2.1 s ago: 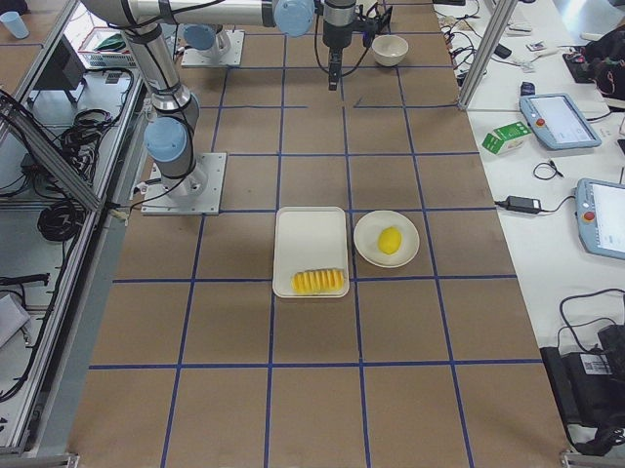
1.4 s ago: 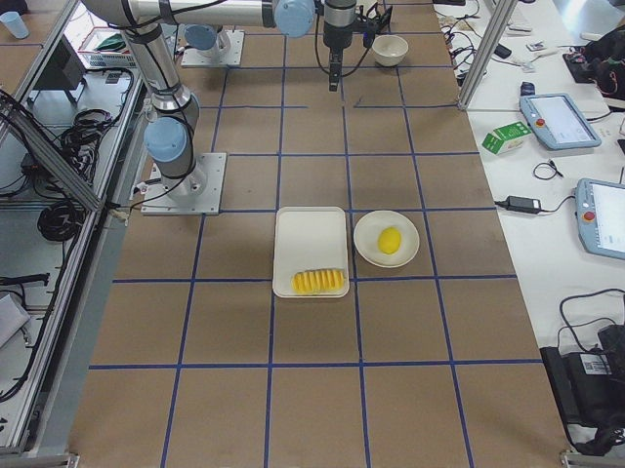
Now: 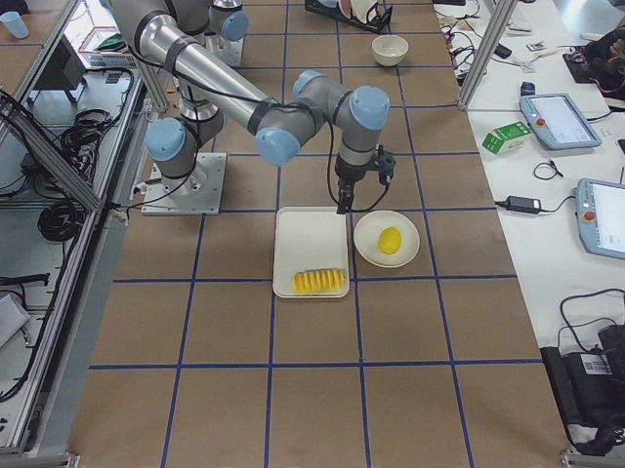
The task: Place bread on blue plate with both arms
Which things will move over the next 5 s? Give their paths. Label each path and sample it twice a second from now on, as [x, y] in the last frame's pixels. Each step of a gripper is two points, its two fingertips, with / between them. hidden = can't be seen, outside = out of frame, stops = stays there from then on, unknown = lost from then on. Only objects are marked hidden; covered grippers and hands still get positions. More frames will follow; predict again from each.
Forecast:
yellow ridged bread: [318, 281] [318, 281] [318, 281] [318, 281] [318, 281] [319, 270] [322, 250] [333, 199] [344, 149] [348, 115] [346, 105]
blue plate: [328, 2] [328, 2] [328, 2] [328, 2] [328, 2] hidden hidden hidden hidden hidden [327, 69]
black robot gripper: [342, 214]/[343, 208] [337, 245]/[338, 235] [332, 276]/[333, 263] [329, 292]/[329, 277] [327, 294]/[327, 279] [328, 281]/[328, 267] [331, 257]/[331, 246] [342, 205]/[342, 195] [352, 153]/[352, 143] [356, 118]/[356, 110] [353, 107]/[353, 100]

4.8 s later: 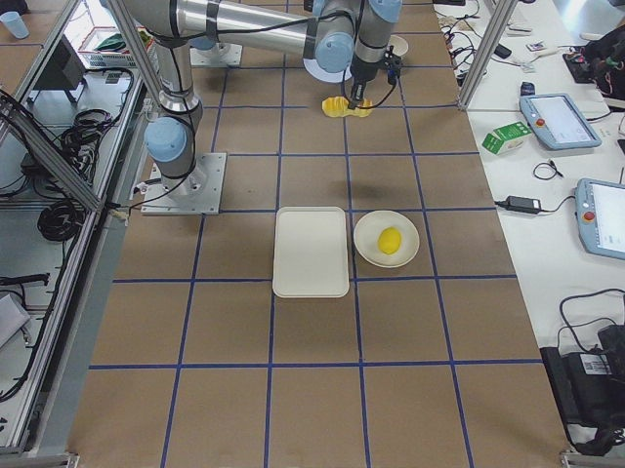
yellow ridged bread: [347, 107] [346, 101] [345, 95] [342, 95] [338, 99] [333, 103] [329, 101] [325, 101] stops
blue plate: [328, 63] [326, 79] [323, 96] [322, 103] stops
black robot gripper: [353, 109]/[353, 101] [352, 104]/[352, 96] [350, 98]/[350, 91] [346, 98]/[346, 91] [341, 102]/[341, 95] [337, 105]/[337, 98] [333, 103]/[333, 96] [330, 104]/[330, 96] [328, 107]/[328, 97] [334, 104]/[334, 95] [344, 99]/[344, 91]

